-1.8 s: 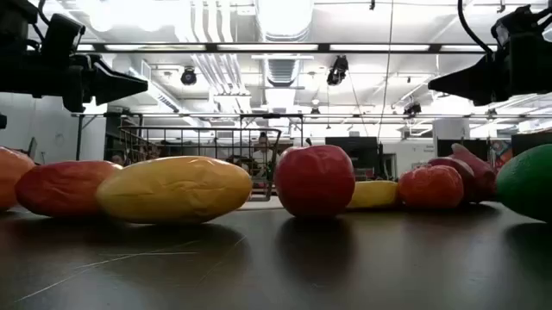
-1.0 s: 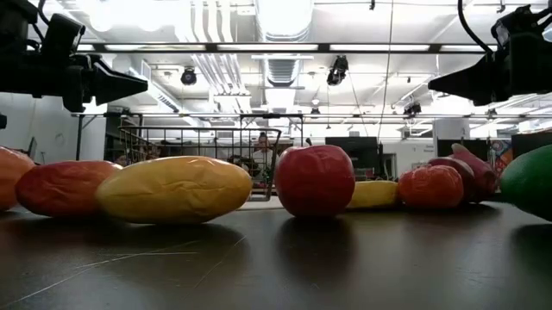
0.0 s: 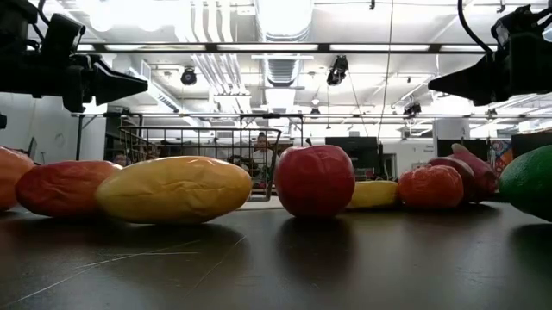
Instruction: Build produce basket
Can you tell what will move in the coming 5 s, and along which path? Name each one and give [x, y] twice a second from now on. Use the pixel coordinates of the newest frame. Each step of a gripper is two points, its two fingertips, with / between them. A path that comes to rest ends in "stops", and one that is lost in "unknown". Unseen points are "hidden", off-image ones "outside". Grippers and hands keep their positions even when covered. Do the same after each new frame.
left gripper: [147, 84]/[147, 88] [140, 61]/[141, 66] [134, 38]/[136, 45] [128, 15]/[130, 23] [114, 4]/[119, 9] [110, 0]/[115, 4] [113, 0]/[118, 6] [116, 0]/[120, 7] [119, 0]/[121, 8] stops
right gripper: [429, 84]/[429, 87] [432, 64]/[431, 69] [435, 44]/[433, 51] [438, 25]/[436, 34] [422, 7]/[420, 10] [380, 1]/[379, 3] [321, 3]/[320, 7] [261, 5]/[260, 11] [275, 56]/[276, 59] [292, 95]/[290, 97] [310, 132]/[303, 132]

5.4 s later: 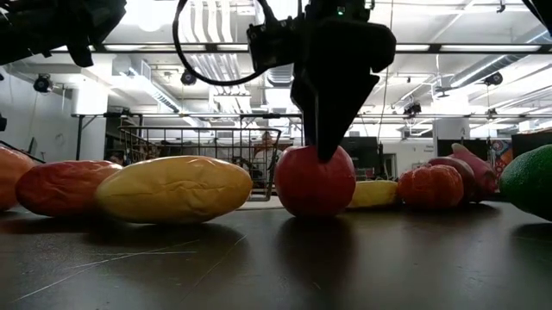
red apple: [315, 181] [314, 180] [314, 180] [314, 180] [314, 180] [314, 180] [314, 181] [284, 144] [247, 98] [224, 94] [226, 146]
right gripper: [324, 161]/[314, 160] [320, 154]/[313, 155] [319, 144]/[312, 149] [317, 135]/[310, 143] [313, 141]/[309, 146] [314, 152]/[310, 154] [314, 163]/[310, 164] [282, 128]/[289, 130] [242, 83]/[261, 87] [218, 82]/[244, 84] [218, 136]/[241, 133]

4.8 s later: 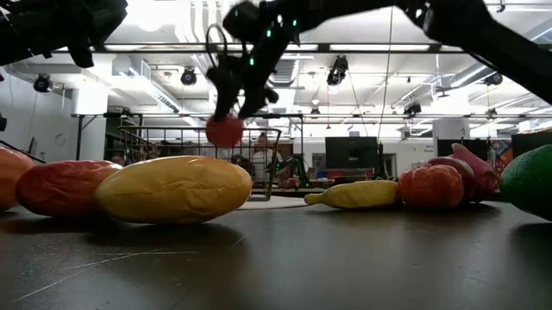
red apple: [224, 130] [229, 170] [231, 177] stops
left gripper: [127, 3]/[127, 13] [124, 1]/[124, 10] [124, 1]/[124, 10] [124, 1]/[124, 10] [124, 1]/[124, 10] outside outside outside outside [207, 12]/[213, 17] [184, 73]/[190, 75]
right gripper: [216, 121]/[241, 118] [220, 158]/[241, 156] [218, 159]/[240, 158] [220, 127]/[241, 130] [228, 97]/[246, 104] [244, 70]/[254, 84] [259, 43]/[262, 63] [297, 19]/[291, 42] [341, 2]/[326, 23] [358, 1]/[340, 18] [359, 4]/[342, 25]

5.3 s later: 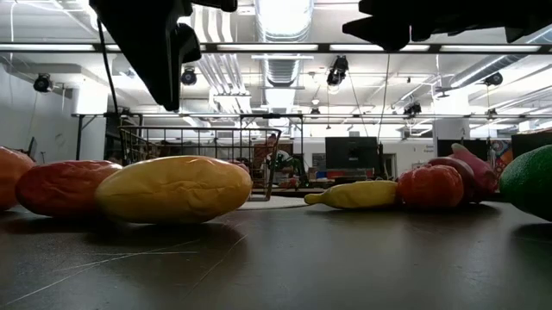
red apple: [231, 179] [231, 179] [231, 179] [231, 179] [231, 179] [231, 179] [233, 179] [236, 179] [239, 179] stops
yellow mango: [174, 189] [174, 189] [174, 189] [170, 144] [166, 99] [187, 91] [202, 102] [198, 128] [194, 154] [192, 170] [193, 170]
left gripper: [170, 109]/[177, 109] [187, 135]/[193, 133] [193, 174]/[198, 169] [183, 140]/[193, 134] [174, 105]/[188, 100] [190, 97]/[200, 94] [202, 106]/[209, 105] [197, 134]/[204, 132] [193, 161]/[199, 158] [191, 177]/[198, 174] [191, 177]/[198, 174]
right gripper: [359, 6]/[342, 28] [359, 6]/[342, 28] [359, 6]/[342, 28] [358, 5]/[342, 27] [358, 4]/[342, 26] [357, 7]/[342, 27] [357, 10]/[342, 28] [355, 13]/[342, 30] [354, 17]/[342, 32] stops

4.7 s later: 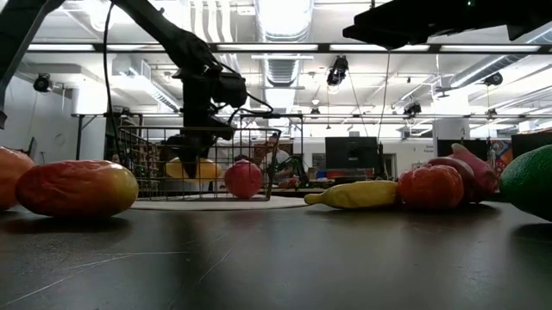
yellow mango: [193, 170] [193, 170] [198, 160] [191, 181] [182, 183] stops
yellow banana: [357, 195] [357, 195] [357, 195] [357, 195] [357, 195] [357, 195] [357, 195] [347, 177] [323, 132] [298, 87] [272, 49]
small orange pumpkin: [430, 187] [430, 187] [430, 187] [430, 187] [430, 187] [430, 187] [430, 187] [433, 187] [438, 187] [444, 187] [447, 187]
left gripper: [191, 177]/[198, 174] [191, 177]/[198, 174] [195, 168]/[202, 164] [198, 168]/[209, 158] [204, 136]/[216, 127] [237, 39]/[231, 24] [232, 6]/[234, 24] [233, 6]/[235, 25] [232, 4]/[235, 23] [232, 1]/[235, 22] [240, 0]/[242, 25]
right gripper: [354, 19]/[342, 34] [354, 20]/[342, 34] [350, 21]/[343, 35] [348, 6]/[343, 32] [348, 11]/[344, 40] [346, 36]/[346, 63] [355, 110]/[349, 117] [352, 148]/[341, 146] [318, 101]/[313, 102] [284, 55]/[284, 59] [259, 6]/[261, 15]

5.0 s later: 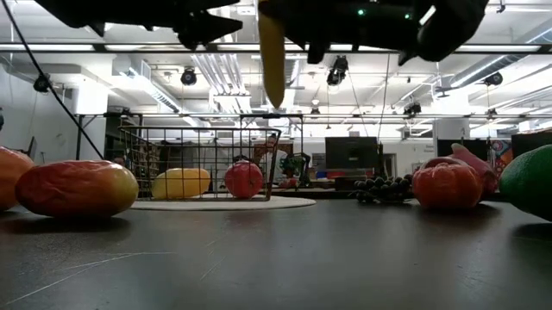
yellow banana: [272, 49] [263, 43] [261, 46] [259, 48] [229, 75] [220, 105] [219, 134] [217, 158] [216, 163] stops
left gripper: [240, 0]/[242, 25] [268, 6]/[264, 40] [273, 23]/[269, 32] [273, 28]/[268, 36] [246, 67]/[241, 65] [238, 100]/[234, 96] [236, 130]/[232, 125] [235, 154]/[229, 149] [234, 156]/[221, 152] [232, 151]/[216, 147] [227, 137]/[212, 134]
right gripper: [259, 6]/[261, 15] [251, 0]/[254, 9] [253, 0]/[256, 12] [274, 0]/[272, 11] [298, 0]/[294, 4] [302, 3]/[298, 6] [300, 8]/[298, 11] [298, 11]/[298, 15] [298, 13]/[298, 16] [298, 17]/[298, 20] [298, 18]/[298, 22]

